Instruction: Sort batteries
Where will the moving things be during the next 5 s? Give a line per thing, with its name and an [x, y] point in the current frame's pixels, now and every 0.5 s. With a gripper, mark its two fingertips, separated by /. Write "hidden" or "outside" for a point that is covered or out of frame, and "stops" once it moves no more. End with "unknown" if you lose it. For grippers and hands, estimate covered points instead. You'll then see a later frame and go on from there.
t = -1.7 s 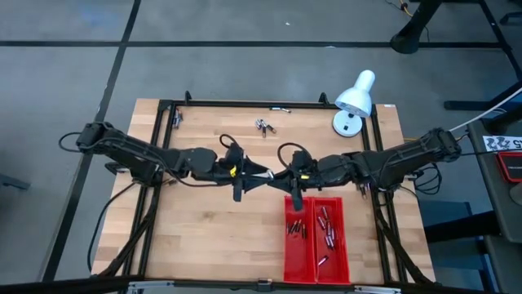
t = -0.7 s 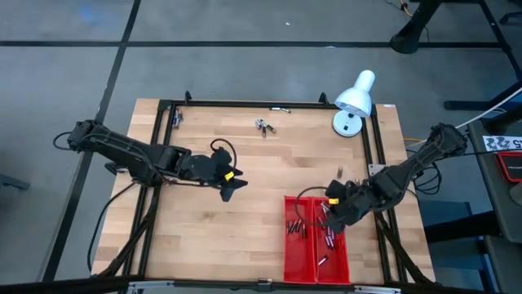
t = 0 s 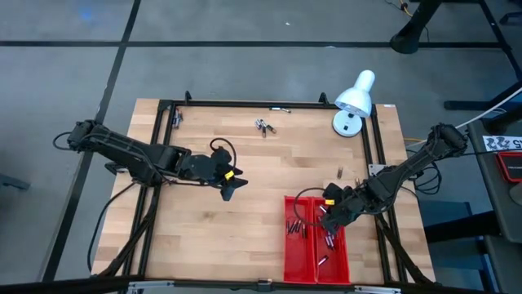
black and copper battery: [339, 172] hidden hidden hidden [339, 172] [339, 172] hidden hidden hidden hidden [294, 216]
robot's right gripper: [324, 216]/[326, 213] [324, 218]/[328, 213] [330, 179]/[335, 175] [339, 166]/[348, 163] [337, 166]/[351, 164] [336, 166]/[349, 166] [333, 172]/[345, 172] [341, 174]/[342, 173] [315, 173]/[317, 173] [301, 191]/[302, 190] [292, 215]/[294, 213]

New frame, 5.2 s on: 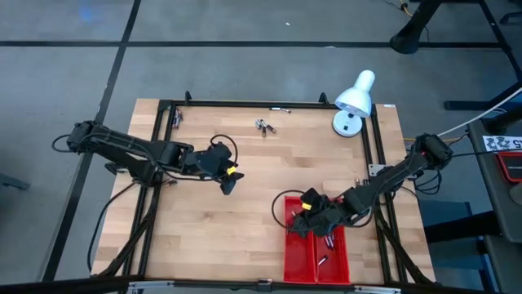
robot's left gripper: [239, 166]/[244, 175] [239, 166]/[244, 175] [237, 167]/[243, 176] [188, 175]/[193, 185] [176, 176]/[179, 187] [170, 181]/[173, 190] [172, 184]/[174, 190] [174, 181]/[176, 190] [176, 181]/[178, 191] [177, 187]/[178, 194] [177, 191]/[177, 192]
robot's right gripper: [294, 217]/[295, 216] [296, 218]/[301, 214] [301, 202]/[306, 197] [316, 188]/[321, 182] [318, 195]/[323, 190] stops

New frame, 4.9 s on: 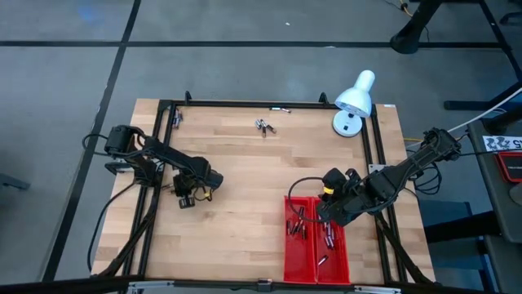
black and copper battery: [175, 191] [183, 190] [246, 196] [286, 208] [298, 215] [294, 231] [291, 250] [291, 257] stops
robot's left gripper: [177, 191]/[177, 192] [185, 189]/[185, 191] [254, 194]/[255, 195] [288, 202]/[288, 204] [300, 210]/[300, 212] [298, 212]/[299, 216] [289, 203]/[291, 210] [216, 186]/[218, 193] [179, 191]/[182, 201] [168, 193]/[173, 206] [168, 184]/[173, 196]
robot's right gripper: [319, 196]/[324, 190] [319, 196]/[324, 191] [318, 194]/[324, 189] [320, 191]/[326, 185] [328, 186]/[334, 180] [330, 184]/[336, 178] [330, 184]/[336, 178] [330, 184]/[335, 178] stops

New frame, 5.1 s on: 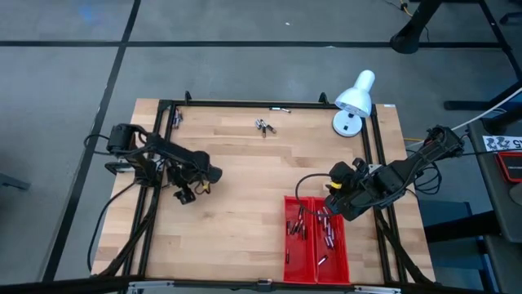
black and copper battery: [166, 186] [166, 186] [171, 189] [194, 189] [253, 188] [287, 204] [292, 226] [290, 247] stops
robot's left gripper: [169, 183]/[174, 195] [167, 183]/[170, 192] [170, 188]/[171, 191] [191, 187]/[192, 189] [265, 184]/[265, 186] [293, 206]/[293, 207] [297, 217]/[297, 222] [297, 208]/[296, 217] [282, 201]/[282, 208] [256, 184]/[257, 190] [259, 151]/[263, 154]
robot's right gripper: [326, 186]/[331, 180] [326, 190]/[331, 183] [326, 190]/[331, 184] [324, 189]/[329, 183] [322, 185]/[327, 180] [321, 183]/[327, 178] [321, 184]/[327, 178] [335, 187]/[340, 182] [347, 178]/[353, 174] [328, 171]/[334, 168] [301, 174]/[306, 169]

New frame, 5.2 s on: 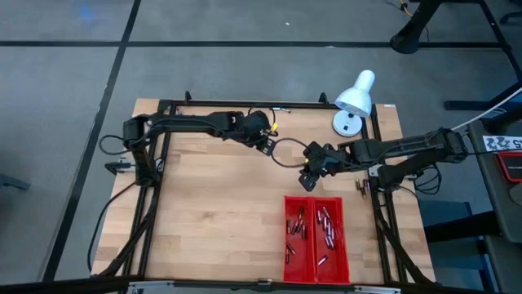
black and copper battery: hidden hidden hidden hidden hidden hidden hidden hidden hidden [274, 172] [276, 200]
robot's left gripper: [262, 141]/[267, 144] [264, 136]/[270, 141] [260, 129]/[270, 132] [259, 132]/[269, 134] [257, 133]/[263, 134] [258, 134]/[259, 135] [259, 136]/[261, 137] [261, 131]/[263, 133] [263, 149]/[265, 151] [270, 174]/[272, 176] [270, 204]/[270, 208]
robot's right gripper: [300, 171]/[304, 166] [294, 163]/[298, 159] [300, 167]/[303, 162] [304, 166]/[306, 161] [304, 165]/[306, 160] [304, 165]/[306, 160] [304, 165]/[306, 160] [302, 164]/[304, 159] [299, 166]/[301, 160] [304, 170]/[302, 164] [298, 184]/[297, 178]

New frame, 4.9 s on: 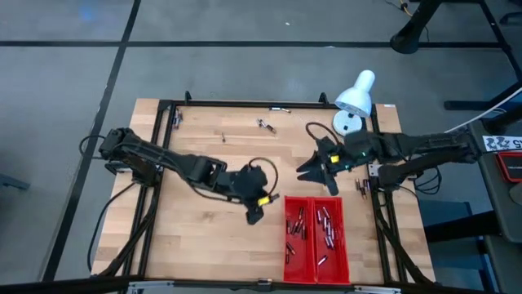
black and copper battery: [275, 198] [281, 210] [285, 212] [288, 211] [291, 211] [291, 211] [291, 211] [296, 215] [298, 217] stops
silver battery: [223, 137] [215, 140] [206, 143] [198, 146] [188, 149] [181, 152] hidden hidden hidden hidden hidden
robot's left gripper: [271, 198]/[272, 201] [278, 212]/[278, 215] [284, 214]/[284, 217] [286, 214]/[287, 217] [287, 211]/[288, 214] [288, 209]/[289, 212] [284, 204]/[285, 213] [248, 187]/[252, 200] [245, 191]/[248, 205] stops
robot's right gripper: [298, 179]/[297, 172] [292, 215]/[290, 204] [293, 227]/[289, 209] [292, 222]/[290, 207] [290, 216]/[290, 207] [290, 211]/[290, 208] [291, 211]/[291, 208] [298, 216]/[298, 213] [299, 221]/[300, 217] [303, 222]/[305, 213] [333, 195]/[339, 186]

